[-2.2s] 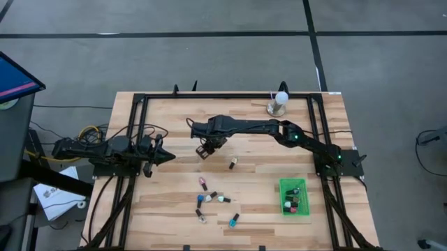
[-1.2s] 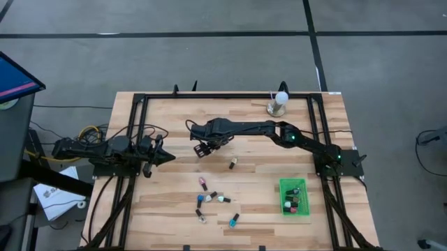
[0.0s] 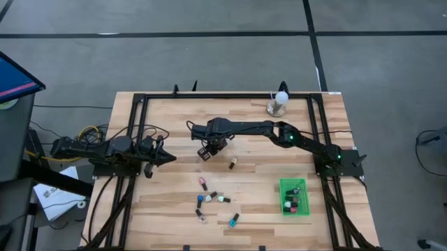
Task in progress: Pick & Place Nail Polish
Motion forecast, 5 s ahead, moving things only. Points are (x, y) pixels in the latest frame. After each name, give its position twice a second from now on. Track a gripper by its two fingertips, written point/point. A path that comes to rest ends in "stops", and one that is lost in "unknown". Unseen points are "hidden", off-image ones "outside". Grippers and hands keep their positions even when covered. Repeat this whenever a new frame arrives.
robot's left gripper: (175, 159)/(175, 159) (175, 159)/(175, 159) (175, 158)/(175, 158) (173, 147)/(173, 147) (173, 140)/(173, 140) stops
robot's right gripper: (215, 153)/(218, 150) (216, 151)/(219, 149) (218, 150)/(221, 147) (228, 165)/(230, 161) (233, 183)/(236, 179) (234, 186)/(237, 182) (234, 185)/(236, 181) (246, 191)/(249, 188) (286, 190)/(290, 189) (290, 201)/(295, 201) (286, 194)/(291, 193)

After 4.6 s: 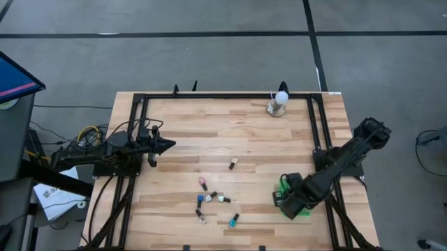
robot's right gripper: (288, 200)/(293, 200) (286, 194)/(291, 193) (285, 196)/(289, 195) (284, 196)/(290, 195) (284, 196)/(290, 195) (283, 185)/(292, 184) (244, 158)/(251, 156) (226, 158)/(236, 154) (228, 163)/(238, 160) (228, 164)/(239, 160) (231, 167)/(239, 164)

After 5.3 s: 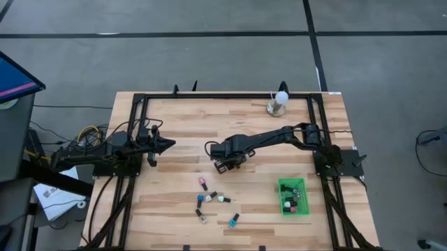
robot's right gripper: (233, 167)/(237, 165) (235, 170)/(236, 169) (238, 168)/(240, 167) (270, 177)/(272, 176) (295, 200)/(298, 199) (290, 204)/(292, 203) (288, 199)/(290, 198) (287, 197)/(289, 196) stops

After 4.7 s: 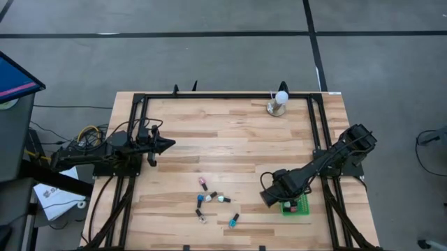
robot's right gripper: (285, 197)/(287, 196) (284, 196)/(287, 196) (286, 195)/(291, 193) (249, 185)/(254, 183) (220, 192)/(222, 186) (222, 198)/(225, 187) (224, 204)/(226, 193) (228, 199)/(229, 195) (231, 192)/(232, 191) (259, 190)/(260, 189) (288, 200)/(290, 199)

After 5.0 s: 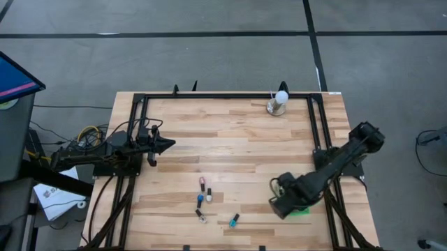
robot's right gripper: (288, 200)/(290, 199) (290, 199)/(292, 199) (290, 196)/(292, 196) (289, 196)/(292, 196) (288, 197)/(292, 196) (272, 190)/(275, 188) (240, 206)/(240, 198) (239, 217)/(233, 207) (238, 221)/(232, 211) (240, 222)/(234, 214) (236, 216)/(235, 214)

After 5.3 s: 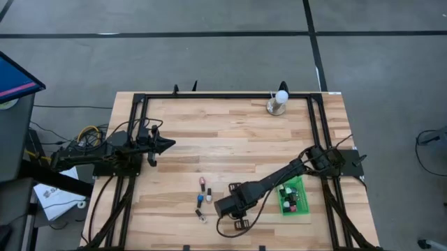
robot's right gripper: (235, 212)/(235, 210) (254, 211)/(255, 209) (291, 203)/(292, 202) (299, 202)/(301, 201) (297, 197)/(299, 197) (296, 195)/(298, 194) (296, 195)/(298, 194) (294, 195)/(297, 194) (291, 197)/(297, 195) (251, 185)/(256, 181) (212, 176)/(217, 172)

